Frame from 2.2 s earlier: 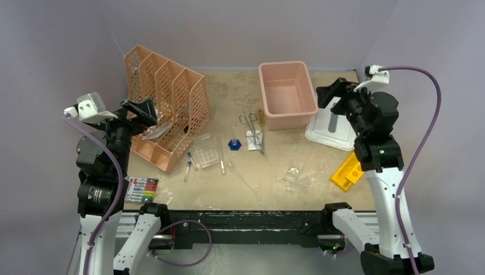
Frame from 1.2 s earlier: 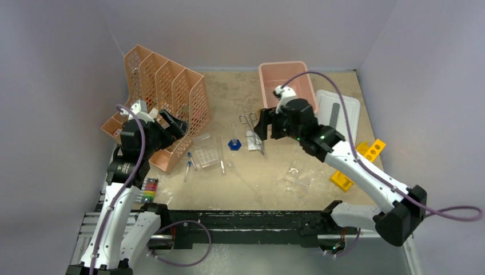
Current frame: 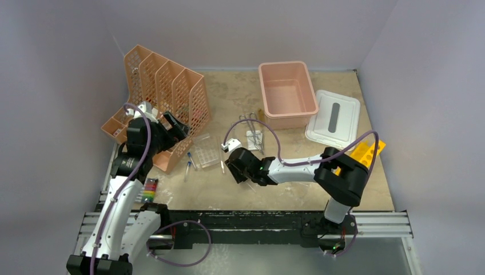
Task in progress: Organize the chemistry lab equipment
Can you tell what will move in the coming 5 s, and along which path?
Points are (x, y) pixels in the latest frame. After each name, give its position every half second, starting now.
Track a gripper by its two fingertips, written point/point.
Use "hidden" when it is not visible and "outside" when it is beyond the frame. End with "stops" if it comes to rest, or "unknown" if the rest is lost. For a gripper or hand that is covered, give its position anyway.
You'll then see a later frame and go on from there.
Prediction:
clear plastic pipette: (241, 176) (241, 172) (247, 154) (264, 118) (280, 82) (277, 89) (274, 94) (274, 96) hidden hidden (274, 96)
robot's left gripper: (170, 138)/(188, 127) (166, 132)/(185, 122) (163, 126)/(182, 116) (172, 115)/(191, 108) (178, 88)/(197, 85) (176, 77)/(195, 75) (175, 79)/(195, 76) (173, 80)/(193, 78) (173, 82)/(195, 80) (178, 74)/(198, 71) (178, 72)/(199, 69)
robot's right gripper: (234, 174)/(240, 169) (237, 173)/(238, 173) (230, 135)/(231, 135) (283, 70)/(283, 70) (280, 72)/(281, 72) (274, 91)/(274, 91) (269, 98)/(269, 98) (266, 98)/(273, 98) (269, 78)/(282, 78) (255, 139)/(267, 135) (258, 155)/(268, 150)

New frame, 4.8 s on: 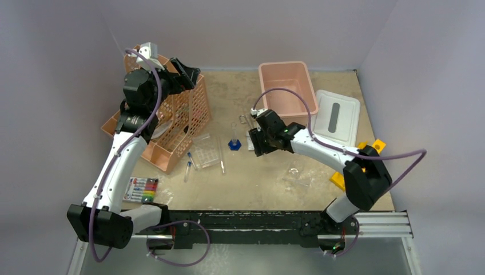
metal crucible tongs: (252, 131) (252, 131) (252, 131) (251, 125) (250, 118) (250, 112) (251, 107) (252, 102) stops
robot's left gripper: (178, 73)/(199, 69) (179, 73)/(199, 69) (179, 73)/(199, 69) (178, 73)/(198, 69) (183, 78)/(200, 70) (197, 85)/(211, 75) (211, 95)/(223, 84) (227, 101)/(240, 91) (241, 107)/(253, 97) (242, 105)/(252, 95) (249, 106)/(253, 102)
robot's right gripper: (256, 152)/(267, 147) (260, 155)/(266, 152) (261, 152)/(262, 152) (260, 147)/(262, 147) (254, 135)/(256, 135) (252, 116)/(254, 116) (252, 111)/(254, 111) (254, 104)/(255, 104) (253, 103)/(255, 103) (254, 105)/(255, 105) (255, 107)/(257, 107)

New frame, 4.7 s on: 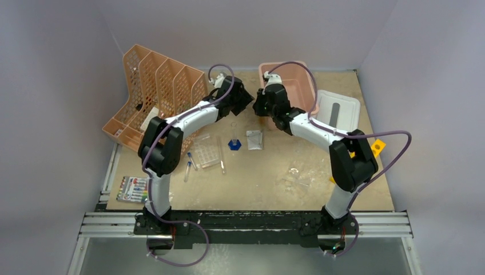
metal crucible tongs: (253, 105) (254, 102) (253, 99) (250, 87) (252, 71) (255, 69) (265, 69) (282, 73) (289, 83) (286, 90) (284, 93)
robot's left gripper: (245, 106)/(253, 99) (251, 105)/(253, 103) (254, 102)/(255, 101) (249, 91)/(249, 90) (250, 76)/(251, 76) (253, 78)/(254, 78) (249, 80)/(256, 79) (235, 81)/(248, 78) (232, 80)/(246, 78) (234, 81)/(248, 80) (230, 81)/(244, 79)
robot's right gripper: (254, 106)/(256, 106) (256, 110)/(258, 110) (254, 112)/(260, 111) (258, 94)/(271, 93) (256, 63)/(268, 68) (250, 71)/(258, 76) (255, 72)/(255, 72) (282, 68)/(282, 68) (286, 89)/(286, 89) (283, 95)/(283, 95) (279, 94)/(284, 94)

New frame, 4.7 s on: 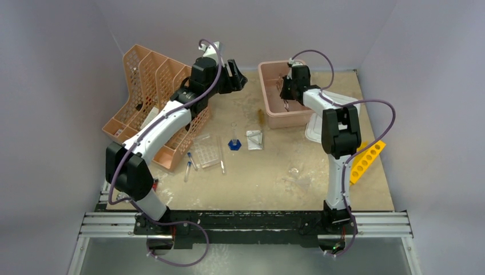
small clear glass flask: (294, 171) (294, 171) (294, 171) (294, 171) (294, 171) (294, 170) (292, 167) (292, 163) (292, 138) (293, 113) (293, 92)
robot's left gripper: (232, 81)/(246, 79) (229, 79)/(243, 77) (221, 77)/(239, 75) (213, 74)/(232, 73) (213, 78)/(233, 76) (214, 81)/(233, 79) stops
robot's right gripper: (281, 95)/(282, 95) (281, 92)/(288, 93) (286, 71)/(298, 72) (273, 122)/(285, 122) (287, 143)/(307, 149) (286, 158)/(305, 169) (287, 158)/(301, 166) (287, 161)/(299, 168) (280, 138)/(293, 143) (290, 83)/(304, 87) (287, 92)/(299, 94)

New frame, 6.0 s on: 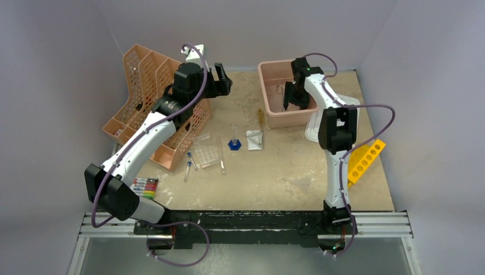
clear funnel: (300, 182) (300, 182) (300, 182) (300, 182) (300, 182) (300, 182) (300, 182) (300, 182) (288, 174) (276, 168) (274, 148)
robot's right gripper: (287, 109)/(299, 111) (291, 107)/(302, 108) (290, 105)/(306, 105) (294, 81)/(311, 83) (286, 131)/(303, 132) (274, 170)/(288, 167) (282, 181)/(294, 176) (284, 180)/(291, 175) (281, 171)/(282, 170) (269, 155)/(273, 154) (269, 162)/(274, 161)

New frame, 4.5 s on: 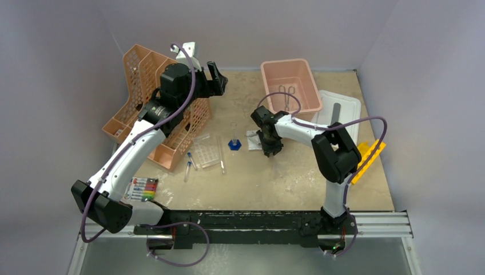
clear funnel: (275, 168) (274, 146) (274, 122) (280, 95) (283, 97) (282, 102) (281, 103) (281, 103) (281, 103) (281, 103) hidden
graduated cylinder with blue base: (234, 140) (234, 140) (234, 140) (234, 140) (234, 140) (234, 140) (234, 140) (234, 140) (234, 140) (235, 138) (247, 123)
robot's left gripper: (206, 79)/(226, 79) (206, 79)/(226, 79) (206, 79)/(226, 78) (204, 77)/(224, 76) (210, 77)/(230, 76) (213, 76)/(233, 75) (213, 76)/(233, 75) (221, 107)/(239, 113) (230, 126)/(242, 132) (234, 128)/(238, 131) (244, 112)/(248, 114)
robot's right gripper: (268, 155)/(273, 154) (269, 162)/(273, 161) (266, 140)/(267, 140) (281, 79)/(281, 79) (282, 93)/(282, 93) (277, 99)/(277, 99) (273, 100)/(282, 100) (281, 81)/(293, 81) (282, 94)/(293, 95) (283, 93)/(294, 94) (271, 105)/(280, 104)

